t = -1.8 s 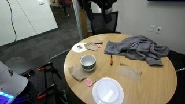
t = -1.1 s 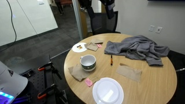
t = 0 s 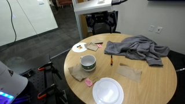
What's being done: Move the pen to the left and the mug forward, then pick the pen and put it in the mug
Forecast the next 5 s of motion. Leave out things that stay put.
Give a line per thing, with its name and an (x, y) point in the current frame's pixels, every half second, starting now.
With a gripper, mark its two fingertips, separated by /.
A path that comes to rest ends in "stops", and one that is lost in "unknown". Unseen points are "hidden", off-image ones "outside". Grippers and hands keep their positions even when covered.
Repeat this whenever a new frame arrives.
gripper: (111, 32)/(96, 33) (112, 41)/(99, 42) (113, 48)/(100, 49) (116, 51)/(104, 52) (118, 54)/(107, 55) (117, 57)/(106, 58) (115, 58)/(106, 59) (114, 60)/(106, 60) (110, 61)/(108, 61) stops

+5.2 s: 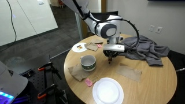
orange and black pen: (110, 59) (114, 51) (116, 46) (111, 44) (101, 41) (93, 41) (90, 44) (88, 47) (86, 50) (87, 53) (88, 54)
gripper: (111, 60)/(109, 60) (118, 51)/(116, 50) (117, 48)/(115, 48) (114, 46)/(112, 45) (101, 41)/(99, 41) (94, 41)/(93, 41) (88, 44)/(87, 44) (85, 48)/(84, 48) (86, 51)/(85, 51) (86, 53)/(84, 51) (88, 46)/(83, 44)

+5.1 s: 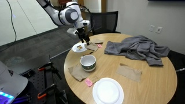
gripper: (88, 45)/(83, 43) (90, 37)/(84, 36) (92, 35)/(85, 34) (87, 38)/(84, 35) (82, 41)/(82, 37) (79, 46)/(81, 41) (78, 46)/(80, 41) (74, 47)/(79, 41) (74, 49)/(80, 43) (78, 52)/(85, 47) (84, 55)/(91, 49)

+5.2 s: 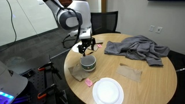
green and white mug: (88, 63) (88, 63) (88, 63) (88, 63) (90, 63) (94, 62) (99, 60) stops
gripper: (85, 56)/(92, 50) (87, 59)/(95, 53) (90, 60)/(95, 57) (93, 59)/(94, 59) (95, 59)/(96, 58) (100, 57)/(100, 57) (104, 55)/(105, 54) (105, 52)/(108, 49) (98, 45)/(102, 39) (88, 42)/(89, 36) (81, 44)/(81, 39)

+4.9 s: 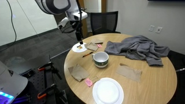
orange and black pen: (88, 55) (88, 55) (88, 55) (88, 55) (88, 55) (88, 55) (88, 55) (88, 54) (88, 51) (89, 46) (89, 43)
gripper: (82, 44)/(82, 38) (80, 46)/(78, 40) (80, 49)/(77, 45) (82, 51)/(78, 47) (85, 53)/(81, 49) (88, 54)/(84, 50) (89, 55)/(87, 52) (90, 54)/(89, 53) (91, 52)/(90, 51) (92, 46)/(91, 45) (91, 39)/(90, 38)

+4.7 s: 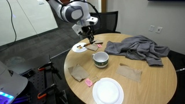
orange and black pen: (89, 44) (90, 42) (90, 40) (91, 39) (93, 38) (96, 36) (97, 38) (98, 41) (99, 44) (100, 47) (101, 50)
gripper: (92, 43)/(91, 43) (90, 37)/(89, 36) (90, 38)/(89, 37) (94, 39)/(94, 38) (95, 38)/(95, 38) (98, 35)/(98, 35) (99, 36)/(100, 35) (98, 41)/(99, 40) (99, 44)/(100, 44) (100, 47)/(101, 47) (101, 50)/(102, 50)

